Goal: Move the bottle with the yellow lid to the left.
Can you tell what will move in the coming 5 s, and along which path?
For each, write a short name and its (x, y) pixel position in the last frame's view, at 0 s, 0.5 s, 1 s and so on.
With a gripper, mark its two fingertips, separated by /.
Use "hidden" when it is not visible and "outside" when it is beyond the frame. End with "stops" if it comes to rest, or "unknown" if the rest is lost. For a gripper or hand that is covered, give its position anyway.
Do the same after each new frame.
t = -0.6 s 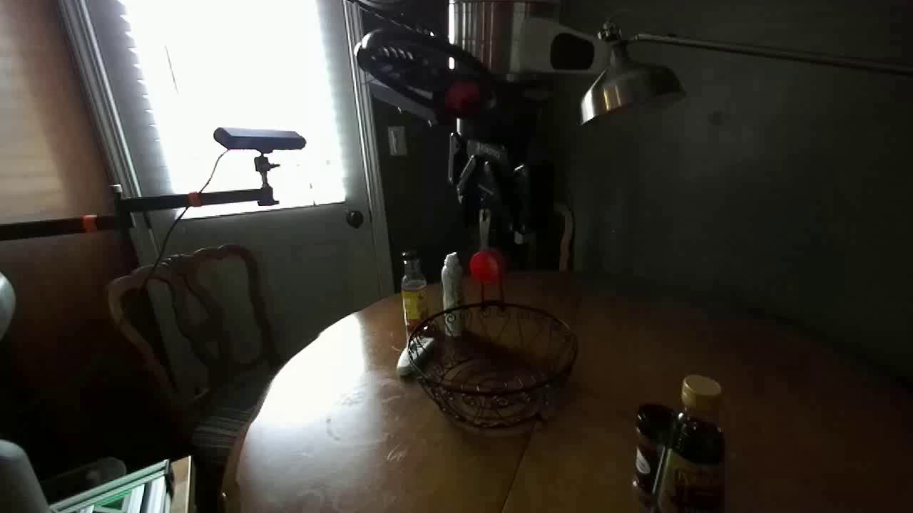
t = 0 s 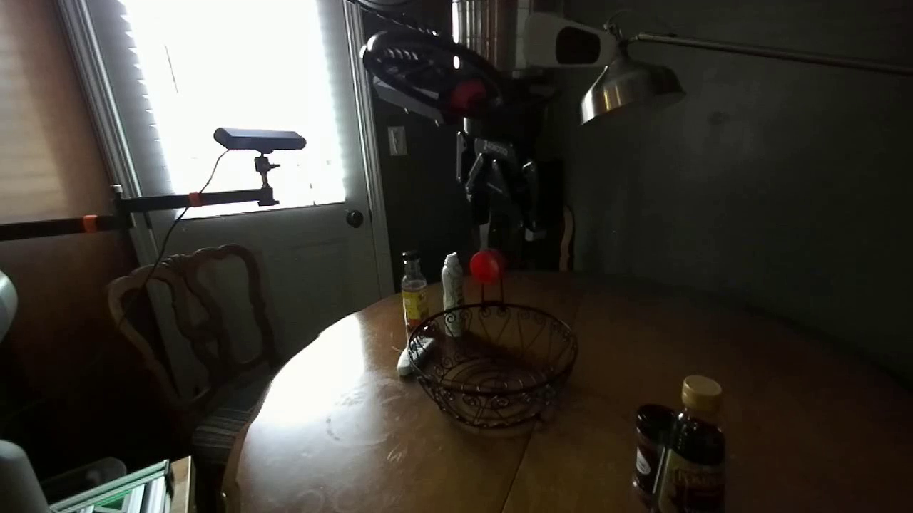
dark bottle with yellow lid: (693, 462) (693, 462) (693, 462) (693, 462) (693, 462) (694, 463) (695, 464) (679, 445) (551, 373) (453, 306) (412, 296)
gripper: (527, 260)/(482, 228) (643, 294)/(581, 261) (702, 360)/(631, 321) (721, 401)/(649, 356) (720, 412)/(663, 374) (731, 417)/(679, 383) (719, 416)/(689, 396) (717, 389)/(685, 372) (575, 278)/(551, 273) (459, 224)/(436, 223) (413, 219)/(389, 218)

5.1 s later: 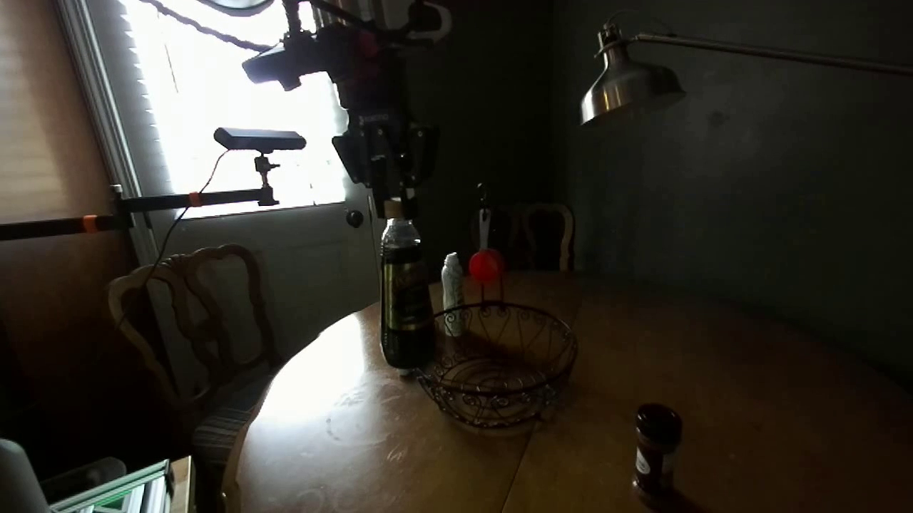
dark bottle with yellow lid: (407, 295) (372, 290) (343, 288) (342, 300) (338, 314) (346, 316) (361, 312) (376, 308) (384, 304) stops
gripper: (413, 219)/(389, 218) (381, 228)/(357, 227) (352, 231)/(329, 232) (345, 253)/(324, 257) (344, 261)/(324, 265) (351, 270)/(332, 274) (370, 264)/(356, 271) (377, 267)/(366, 274) (381, 259)/(366, 272) (390, 246)/(369, 267) (404, 245)/(376, 263)

